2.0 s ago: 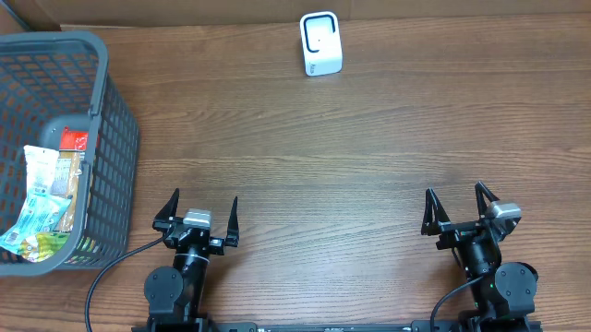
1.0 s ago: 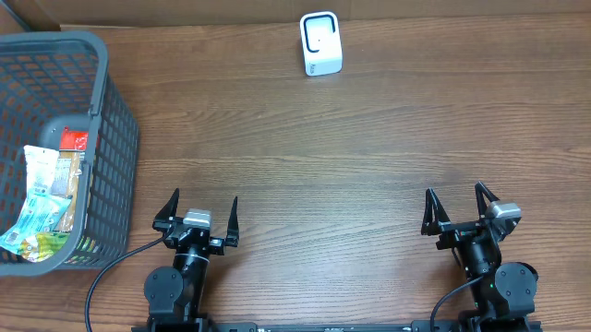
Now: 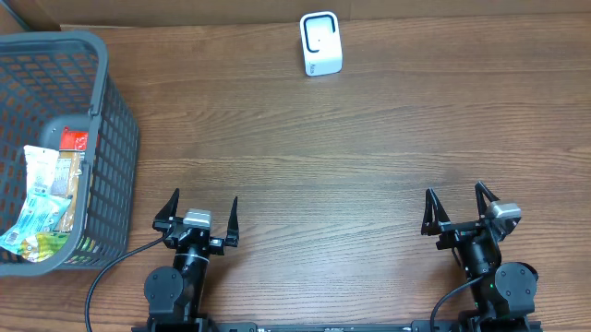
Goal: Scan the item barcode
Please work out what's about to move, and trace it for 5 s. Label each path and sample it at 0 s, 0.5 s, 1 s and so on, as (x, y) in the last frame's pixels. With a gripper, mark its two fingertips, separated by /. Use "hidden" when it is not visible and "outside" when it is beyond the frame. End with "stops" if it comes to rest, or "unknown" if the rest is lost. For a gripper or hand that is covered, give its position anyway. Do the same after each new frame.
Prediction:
robot's left gripper: (183, 191)/(232, 199) (183, 191)/(232, 199) (183, 191)/(232, 199) (183, 191)/(232, 198) (182, 188)/(232, 195) (160, 182)/(218, 191) (155, 141)/(218, 155) (144, 105)/(211, 120) (159, 95)/(218, 102) (5, 159)/(50, 111) (8, 212)/(31, 166)
robot's right gripper: (427, 191)/(473, 184) (427, 191)/(473, 184) (427, 191)/(473, 184) (424, 193)/(469, 184) (432, 198)/(482, 184) (451, 194)/(510, 177) (463, 198)/(528, 180) (448, 174)/(508, 158) (416, 160)/(464, 149) (415, 162)/(462, 152) (417, 163)/(465, 154)

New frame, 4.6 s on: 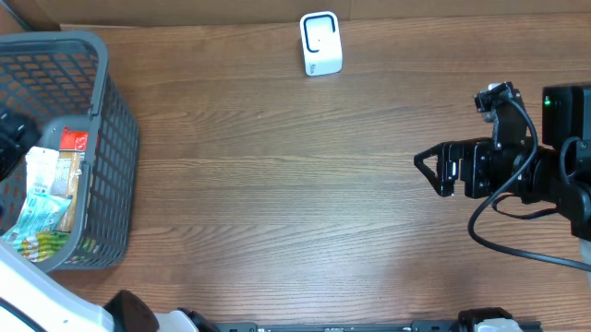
green snack packet: (55, 245) (55, 245) (55, 245) (57, 245) (60, 245) (62, 216) (61, 166) (102, 205) (102, 205) (102, 206) (102, 212)
robot's left gripper: outside/(32, 125) (17, 218)/(40, 173) (56, 250)/(75, 209) (63, 258)/(80, 220) (77, 245)/(77, 245) (51, 207)/(51, 207) (40, 161)/(40, 161) outside/(15, 115) (18, 184)/(38, 152) (59, 202)/(81, 178) (78, 202)/(103, 186)

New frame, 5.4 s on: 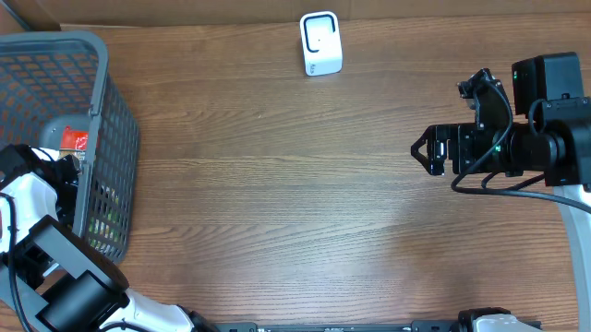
green snack packet: (102, 219) (96, 214) (18, 120) (180, 112) (312, 119) (353, 157) stops
robot's left gripper: (96, 208)/(108, 201) (93, 199)/(93, 199) (2, 102)/(2, 102) (183, 63)/(183, 63) (326, 109)/(326, 109) (352, 144)/(360, 142) (332, 109)/(352, 106) (99, 105)/(157, 78) outside/(31, 141) (10, 212)/(59, 184) (5, 214)/(61, 200)
robot's right gripper: (412, 154)/(460, 149) (412, 153)/(460, 149) (412, 154)/(460, 149) (412, 154)/(460, 149) (412, 154)/(460, 149) (412, 154)/(460, 149) (413, 154)/(461, 149) (413, 147)/(461, 142) (413, 137)/(461, 130) stops

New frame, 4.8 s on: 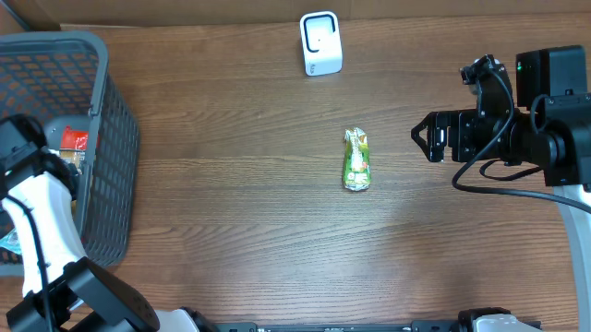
teal packet: (36, 223) (38, 222) (39, 220) (43, 203) (46, 170) (66, 129) (196, 145) (327, 161) stops
robot's left gripper: (8, 211)/(62, 192) (19, 216)/(72, 207) (29, 212)/(76, 206) (65, 202)/(67, 201) (49, 154)/(51, 154) (57, 79)/(59, 77) (251, 90)/(253, 89) (320, 148)/(345, 137) (287, 96)/(330, 78) (41, 138)/(89, 95) (13, 165)/(60, 132)

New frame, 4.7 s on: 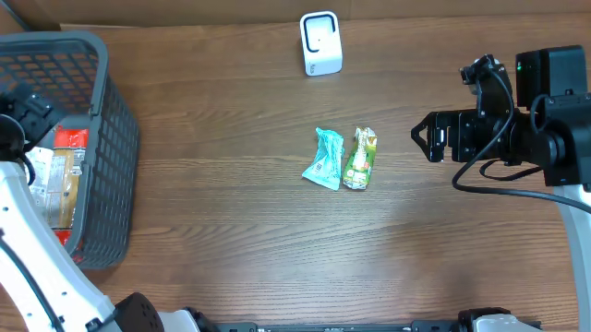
spaghetti pack with red ends: (64, 194) (64, 194) (64, 194) (64, 193) (65, 192) (65, 156) (89, 167) (90, 169) (89, 169) stops
robot's left gripper: outside/(41, 113) (34, 172)/(82, 150) (53, 172)/(101, 163) (50, 198)/(94, 183) (69, 187)/(83, 182) (70, 159)/(71, 158) (7, 93)/(7, 93) (12, 131)/(41, 113) (71, 192)/(98, 171) (84, 195)/(109, 175) (92, 186)/(95, 184)

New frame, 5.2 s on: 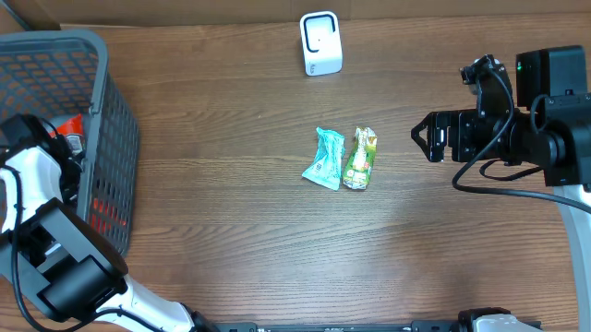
spaghetti pack with red ends: (87, 173) (51, 151) (52, 129) (199, 105) (274, 152) (290, 168) stops
robot's left gripper: (90, 187)/(93, 184) (14, 129)/(18, 126) (19, 113)/(23, 110) (206, 126)/(210, 125) (280, 159)/(284, 158) (271, 139)/(299, 133) (100, 112)/(144, 86) (22, 160)/(66, 128) (40, 165)/(86, 145) (26, 169)/(73, 156) (21, 196)/(65, 182)

